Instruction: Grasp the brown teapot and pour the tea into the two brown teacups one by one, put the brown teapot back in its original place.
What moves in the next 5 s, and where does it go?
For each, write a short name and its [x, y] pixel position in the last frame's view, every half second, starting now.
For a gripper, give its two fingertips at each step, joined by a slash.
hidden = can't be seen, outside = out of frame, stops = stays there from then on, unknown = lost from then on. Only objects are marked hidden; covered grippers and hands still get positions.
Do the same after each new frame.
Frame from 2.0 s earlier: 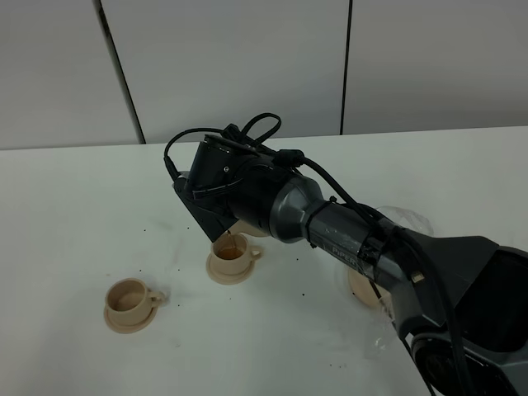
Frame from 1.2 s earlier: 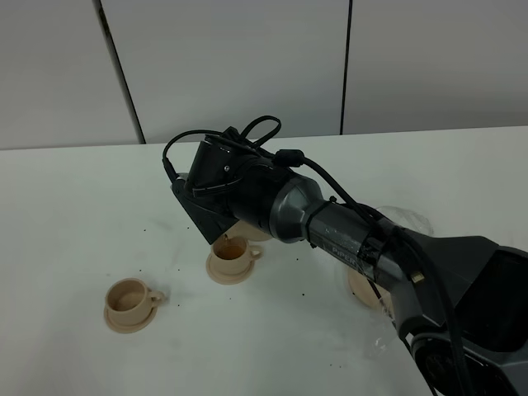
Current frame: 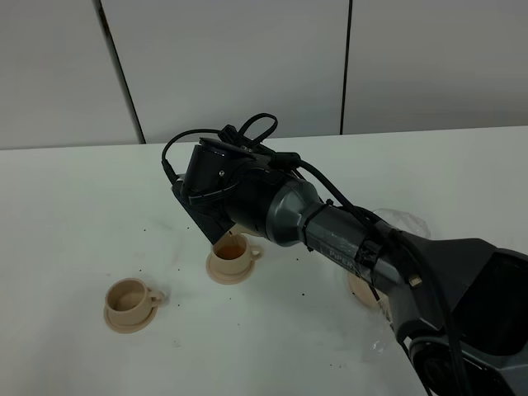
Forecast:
brown teapot: [251, 206] hidden hidden hidden [256, 198] [254, 197] [254, 198] [255, 200] [257, 203] [259, 200] [261, 199]
black robot gripper: [277, 193]/[272, 186] [278, 191]/[273, 184] [280, 187]/[274, 181] [281, 182]/[275, 176] [282, 179]/[275, 173] [280, 177]/[272, 172] [279, 179]/[271, 173] [280, 181]/[273, 176] [282, 184]/[274, 178] [284, 180]/[276, 174] [285, 177]/[277, 171]

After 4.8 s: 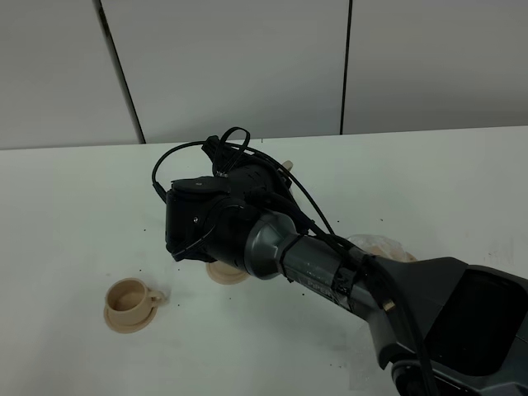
brown teapot: [261, 199] [261, 199] [257, 200] [254, 201] [252, 202] [251, 203] hidden [249, 209] [247, 217] [234, 221] [230, 221]
black robot gripper: [285, 177]/[277, 172] [285, 177]/[277, 171] [280, 178]/[273, 172] [278, 179]/[271, 173] [276, 181]/[269, 175] [276, 183]/[269, 177] [276, 183]/[270, 177] [277, 205]/[274, 196] [277, 218]/[276, 210] [268, 220]/[266, 212] [265, 221]/[264, 213]

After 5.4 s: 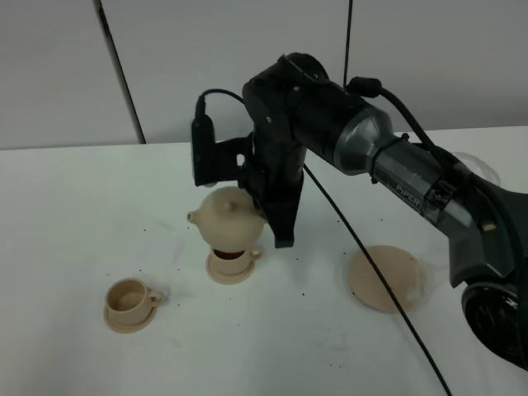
brown teapot: [230, 219] [233, 229] [235, 233] [239, 244] [241, 257] [241, 270] [217, 290] [201, 304] [197, 300] [169, 280] [179, 261]
black robot gripper: [266, 222]/[266, 214] [268, 233]/[268, 225] [270, 238]/[270, 229] [273, 249]/[273, 241] [275, 262]/[275, 253] [276, 275]/[276, 266] [254, 295]/[254, 287] [238, 310]/[239, 302] [232, 310]/[234, 301] [202, 293]/[206, 285] [212, 272]/[214, 264]

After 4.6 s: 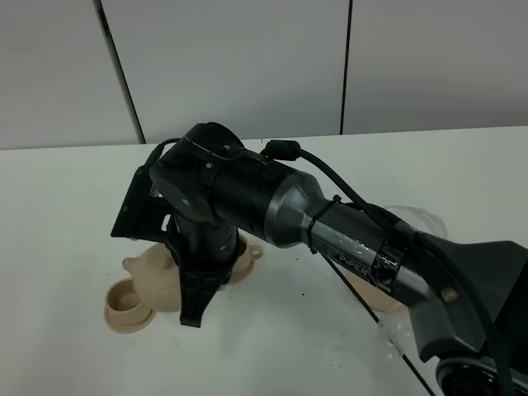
brown teapot: [166, 277] [181, 259] [152, 259] [139, 252] [142, 254] [149, 259] [153, 262] [150, 259] [148, 256] [147, 253] [146, 249]
black robot gripper: [199, 291]/[202, 283] [214, 270]/[216, 262] [186, 258]/[184, 249] [176, 248]/[173, 239] [179, 245]/[175, 236] [186, 244]/[181, 235] [190, 242]/[185, 233] [187, 238]/[180, 229] [184, 235]/[176, 226] [180, 231]/[172, 222] [178, 225]/[169, 217]

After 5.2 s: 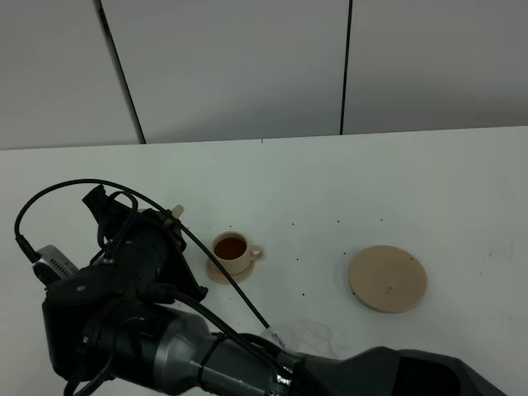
black robot gripper: [177, 222]/[168, 214] [171, 221]/[161, 213] [177, 224]/[166, 216] [175, 219]/[164, 211] [173, 217]/[163, 209] [173, 217]/[163, 209] [168, 214]/[156, 207] [165, 213]/[153, 205] [167, 212]/[155, 205] stops

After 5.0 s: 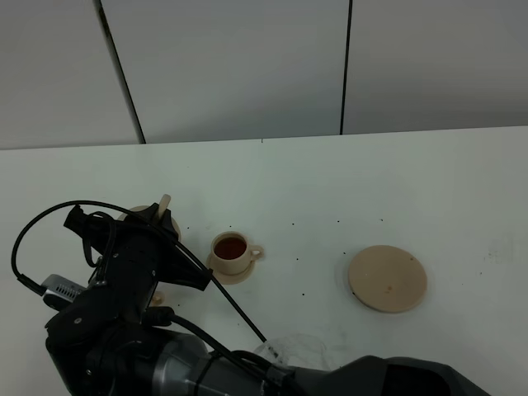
black robot gripper: [169, 210]/[157, 205] [168, 208]/[155, 203] [166, 206]/[154, 200] [165, 205]/[152, 199] [163, 206]/[151, 200] [162, 207]/[149, 201] [160, 208]/[148, 202] stops

